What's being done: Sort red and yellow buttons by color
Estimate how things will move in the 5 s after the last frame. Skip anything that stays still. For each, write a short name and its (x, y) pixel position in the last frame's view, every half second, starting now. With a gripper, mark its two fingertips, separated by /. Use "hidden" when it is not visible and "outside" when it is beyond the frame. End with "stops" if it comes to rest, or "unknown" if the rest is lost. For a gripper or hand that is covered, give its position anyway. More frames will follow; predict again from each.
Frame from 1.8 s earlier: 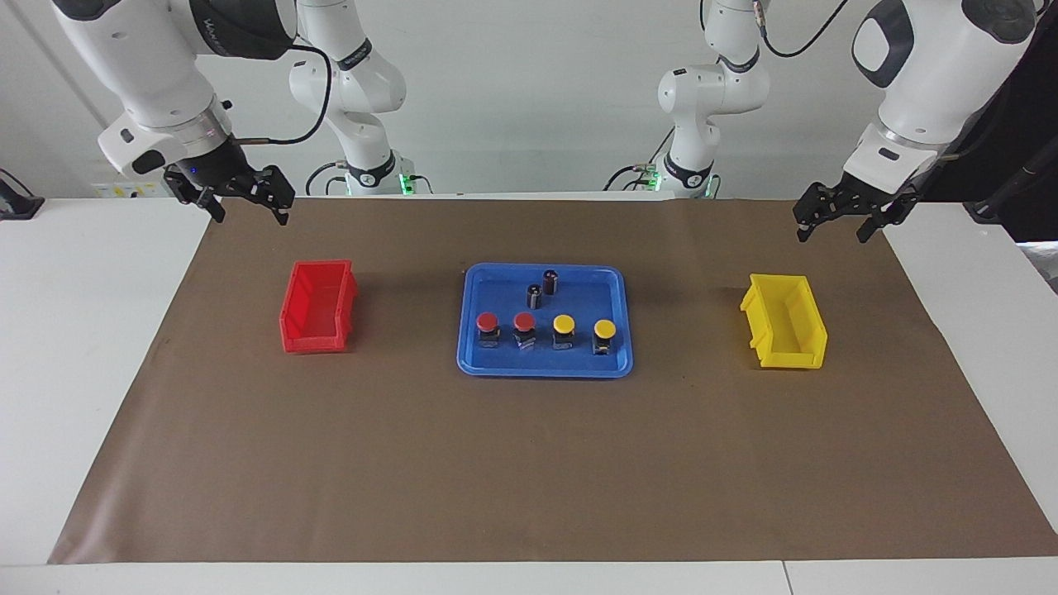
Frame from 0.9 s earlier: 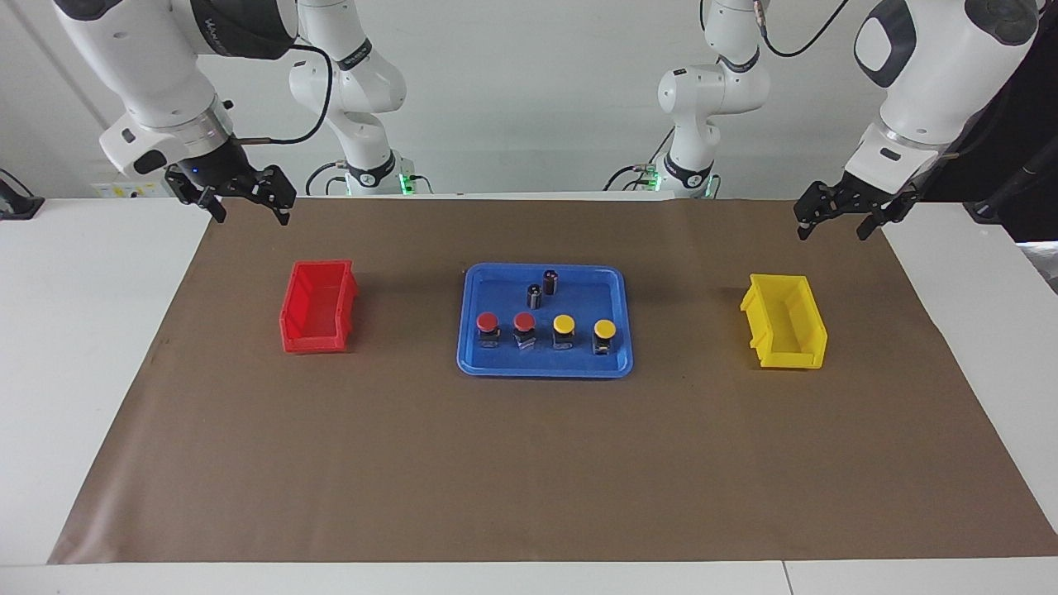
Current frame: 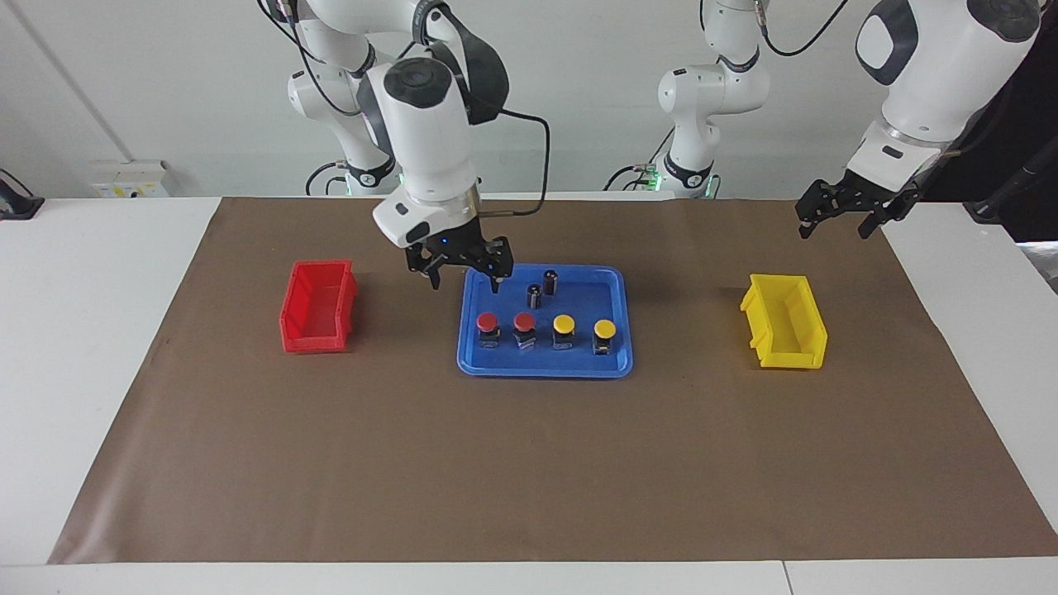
red push button: (488, 329) (488, 329) (488, 329) (488, 329) (488, 329) (488, 328) (466, 321) (383, 295) (323, 283) (315, 288) (317, 290)
yellow push button: (603, 336) (603, 336) (603, 336) (603, 336) (603, 336) (603, 336) (603, 336) (603, 336) (603, 336) (603, 336) (617, 317)
robot's left gripper: (807, 235)/(862, 234) (808, 235)/(863, 234) (812, 236)/(867, 234) (797, 240)/(851, 237) (691, 274)/(741, 267) (633, 312)/(678, 303) (607, 327)/(649, 319) (589, 326)/(628, 319) (584, 334)/(621, 327) (592, 337)/(616, 333) (603, 325)/(622, 321)
robot's right gripper: (439, 287)/(493, 291) (449, 311)/(497, 315) (463, 329)/(501, 330) (469, 335)/(504, 336) (470, 333)/(503, 333) (477, 332)/(497, 332) (470, 328)/(491, 328) (361, 293)/(385, 292) (299, 278)/(320, 278) (303, 290)/(323, 290) (303, 291)/(323, 291)

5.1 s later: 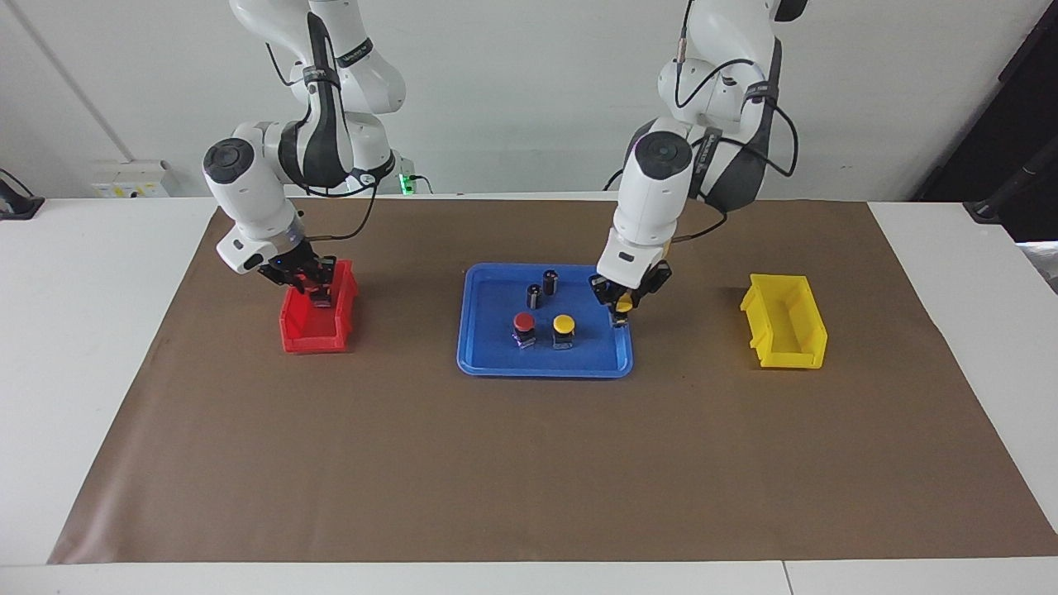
yellow push button: (622, 311) (728, 279) (786, 289) (793, 296) (786, 300) stops
robot's left gripper: (613, 309)/(633, 305) (723, 275)/(744, 272) (797, 281)/(818, 278) (789, 292)/(807, 290) (780, 300)/(798, 298) (776, 302)/(793, 300) (780, 302)/(797, 299) (777, 302)/(797, 299) (775, 302)/(800, 298) (787, 292)/(816, 288) (715, 286)/(761, 279)
robot's right gripper: (304, 292)/(324, 292) (309, 289)/(329, 289) (303, 288)/(333, 287) (294, 282)/(326, 281) (391, 277)/(427, 277) (510, 309)/(545, 311) (516, 328)/(550, 329) (512, 331)/(544, 333) (507, 331)/(538, 332) (511, 330)/(533, 330) (486, 332)/(508, 332)

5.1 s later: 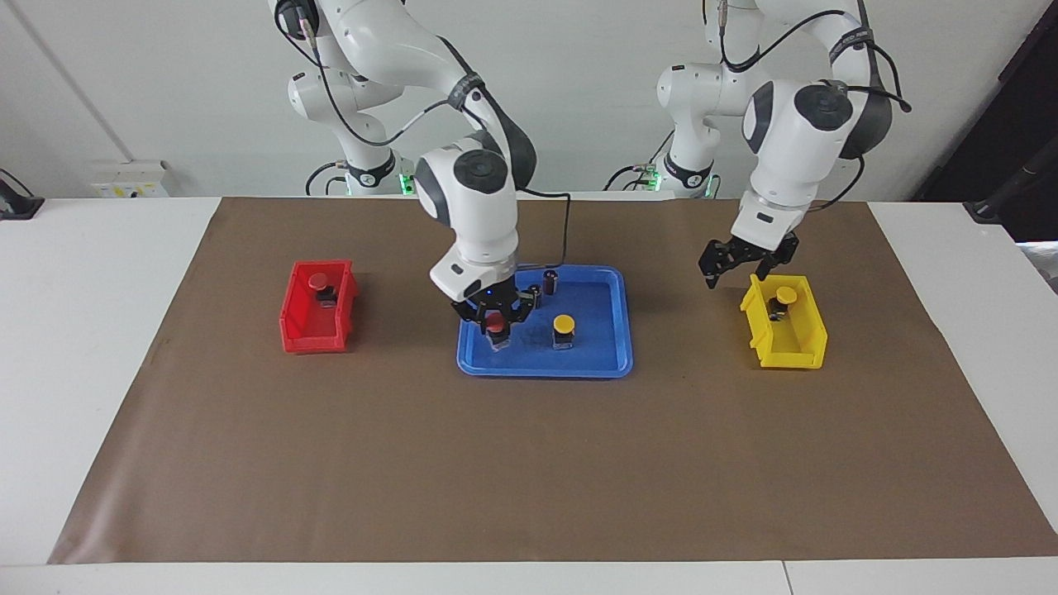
red push button: (496, 329) (330, 304) (309, 319) (314, 314) stops
yellow push button: (564, 331) (564, 331) (564, 331) (564, 331) (564, 331) (564, 331) (613, 327) (711, 323) (817, 328) (815, 325) (806, 324)
robot's left gripper: (690, 284)/(736, 277) (594, 293)/(640, 286) (552, 314)/(597, 311) (538, 320)/(582, 318) (545, 326)/(578, 324) (551, 328)/(571, 327) (570, 318)/(590, 316) (706, 320)/(727, 316) (818, 321)/(840, 320) (811, 316)/(832, 316) (801, 314)/(821, 314)
robot's right gripper: (452, 325)/(474, 325) (311, 301)/(335, 302) (293, 317)/(315, 317) (298, 313)/(320, 313) (300, 314)/(321, 314) (306, 313)/(326, 313) (307, 314)/(327, 313) (302, 313)/(332, 311) (298, 310)/(329, 308) (287, 289)/(322, 286) (244, 231)/(302, 228)

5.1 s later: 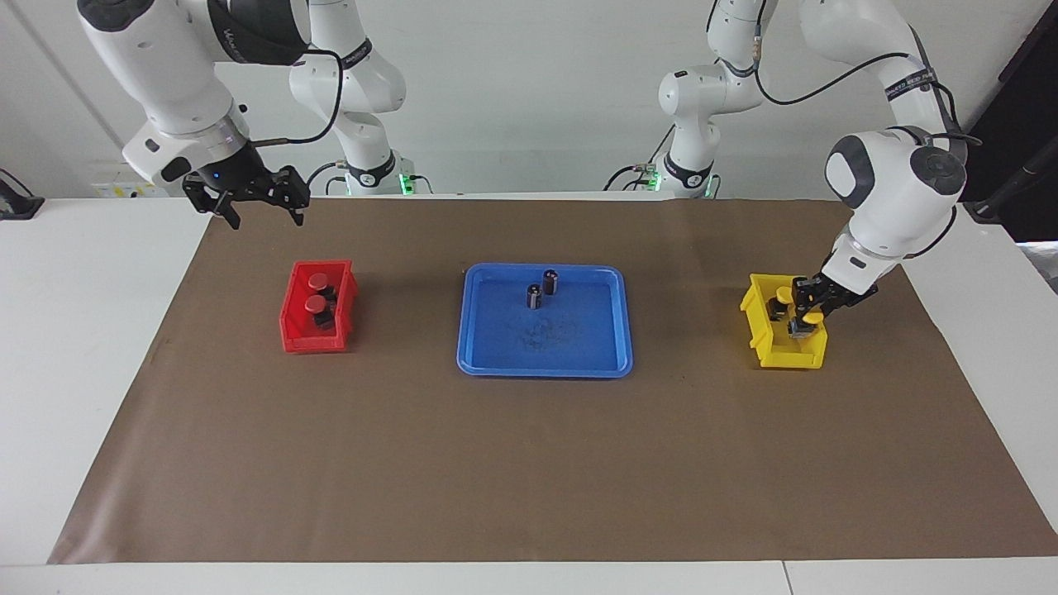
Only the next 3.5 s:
robot's left gripper: (801, 315)/(822, 315) (795, 323)/(815, 322) (788, 331)/(808, 331) (786, 333)/(805, 332) (783, 332)/(806, 332) (783, 327)/(813, 327) (804, 299)/(842, 298) (819, 233)/(873, 232)
robot's right gripper: (240, 226)/(298, 223) (224, 219)/(282, 217) (212, 228)/(271, 228) stops

